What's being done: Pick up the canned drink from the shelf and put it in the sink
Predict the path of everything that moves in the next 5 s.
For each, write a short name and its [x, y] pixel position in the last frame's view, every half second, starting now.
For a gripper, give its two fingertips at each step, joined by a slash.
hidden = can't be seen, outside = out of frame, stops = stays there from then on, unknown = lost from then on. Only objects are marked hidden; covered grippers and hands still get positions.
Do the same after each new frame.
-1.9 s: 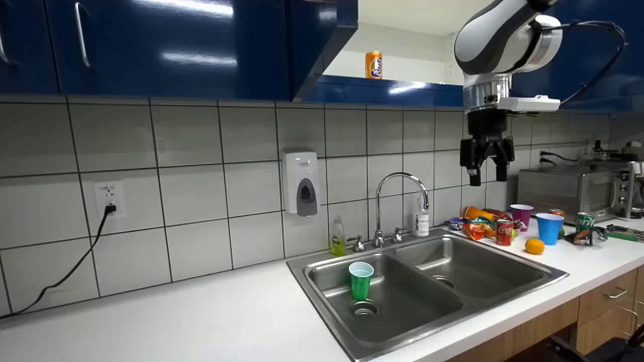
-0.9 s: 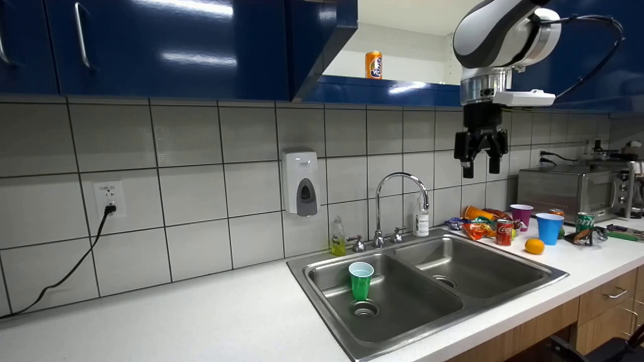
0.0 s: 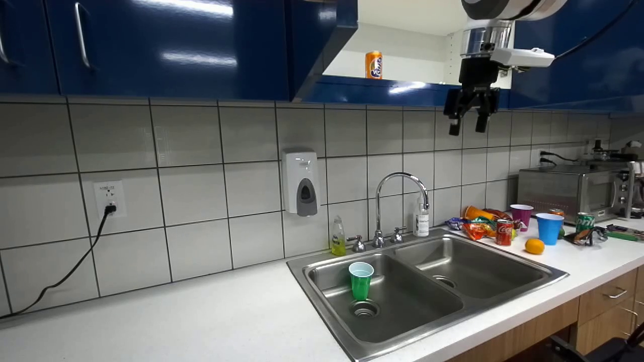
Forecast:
gripper: [479, 132]/[456, 136] [475, 107]/[451, 110] [468, 85]/[444, 88] [461, 66]/[436, 69] [448, 57]/[423, 60] [436, 57]/[412, 59] [422, 64]/[399, 68] [409, 69]/[387, 71] [402, 69]/[380, 71] [394, 72]/[373, 74] [390, 68]/[368, 71]

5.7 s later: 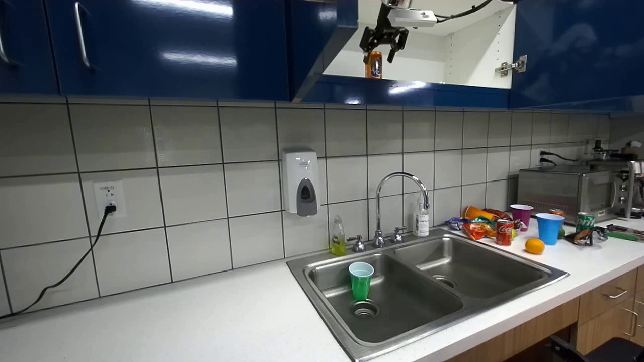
orange soda can: [374, 65] [374, 65] [374, 65] [374, 65] [374, 65] [375, 66] [376, 66] [378, 63] [380, 59] [385, 55] [391, 52]
gripper: [389, 61]/[367, 64] [388, 65]/[366, 68] [387, 68]/[365, 70] [383, 72]/[365, 74] [380, 74]/[366, 75] [380, 74]/[366, 75] [382, 72]/[368, 73] [384, 67]/[369, 68] [385, 63]/[371, 63] [390, 60]/[375, 61] [398, 56]/[383, 56]

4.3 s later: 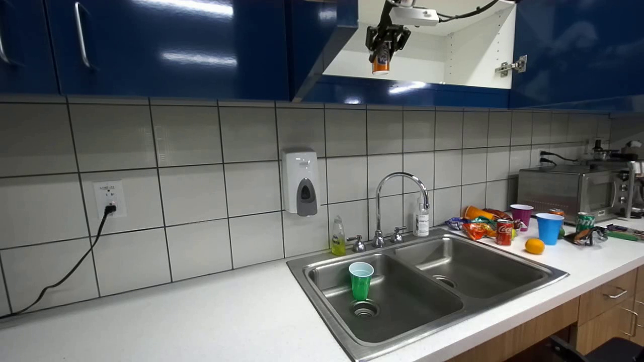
orange soda can: [381, 57] [388, 53] [395, 52] [403, 51] [413, 51] [422, 54] [430, 61] [432, 67] [432, 69] [432, 76] [431, 86]
gripper: [388, 61]/[373, 62] [394, 57]/[379, 58] [402, 56]/[387, 56] [409, 55]/[393, 55] [418, 56]/[401, 55] [429, 60]/[411, 60] [437, 68]/[419, 68] [438, 73]/[420, 73] [438, 73]/[420, 73] [438, 79]/[420, 79] [436, 93]/[418, 93]

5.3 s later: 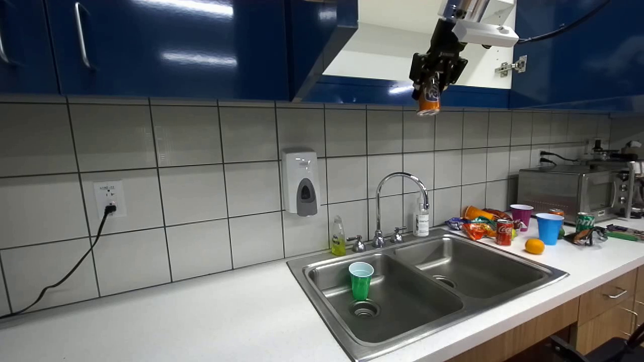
orange soda can: [430, 93] [428, 103] [426, 119] [423, 138] [422, 162] [418, 184] [415, 201] [411, 215] [408, 227] stops
gripper: [434, 98]/[416, 99] [432, 108]/[415, 108] [431, 124]/[414, 125] [428, 142]/[411, 144] [425, 164]/[409, 168] [421, 185]/[406, 189] [417, 201]/[402, 206] [412, 216]/[398, 221] [410, 225]/[396, 231] stops

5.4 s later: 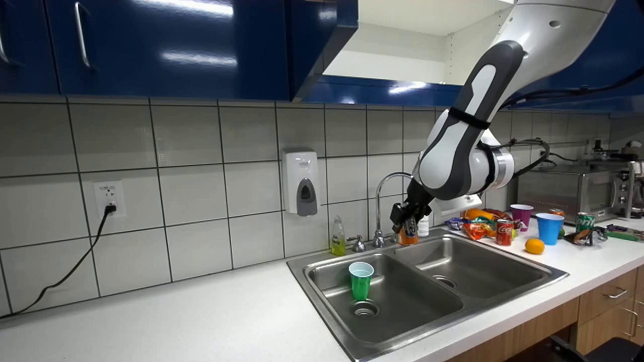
orange soda can: [408, 227] [408, 231] [406, 237] [404, 243] [402, 248] [401, 253] [401, 265] [401, 278] [400, 290] [395, 298] [388, 300]
gripper: [410, 225]/[396, 231] [411, 228]/[397, 234] [409, 234]/[395, 240] [406, 244]/[393, 251] [405, 242]/[392, 248] [403, 250]/[390, 256] [403, 262]/[390, 267] [403, 275]/[389, 280] [403, 287]/[389, 292] [398, 296]/[384, 301] [391, 294]/[377, 300]

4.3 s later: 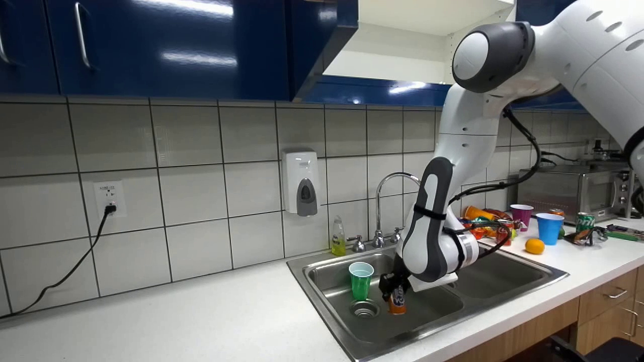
orange soda can: [397, 298] [390, 299] [384, 303] [383, 306] [381, 310] [380, 310] stops
gripper: [400, 294]/[386, 299] [393, 295]/[379, 300] [388, 299]/[375, 305] [385, 304]/[372, 310] [385, 306]/[372, 312] [385, 307]/[372, 314] [388, 304]/[369, 314] [386, 303]/[367, 312] [381, 294]/[361, 303] [385, 287]/[365, 296] [388, 279]/[368, 287]

